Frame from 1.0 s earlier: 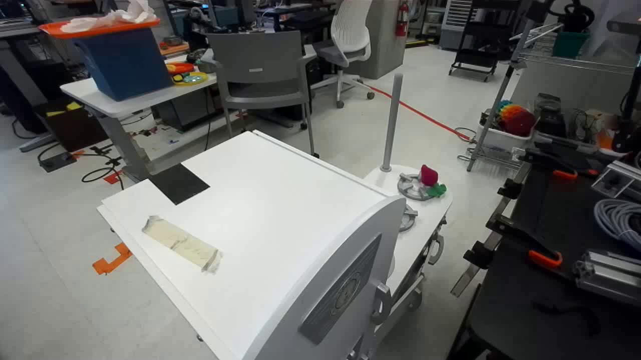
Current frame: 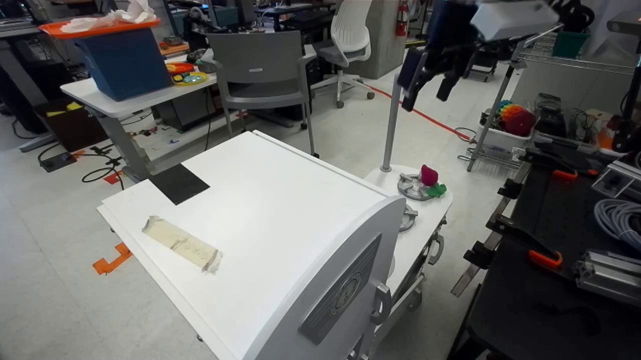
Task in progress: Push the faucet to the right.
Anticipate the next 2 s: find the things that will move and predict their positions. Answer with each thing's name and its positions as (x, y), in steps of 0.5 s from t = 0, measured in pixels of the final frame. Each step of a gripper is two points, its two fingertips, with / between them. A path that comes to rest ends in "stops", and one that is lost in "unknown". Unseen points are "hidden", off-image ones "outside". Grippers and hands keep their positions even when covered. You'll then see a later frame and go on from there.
robot gripper: (407, 110)/(442, 100) (379, 155)/(412, 147) (352, 201)/(382, 193) (327, 243)/(355, 237) (334, 246)/(361, 239)

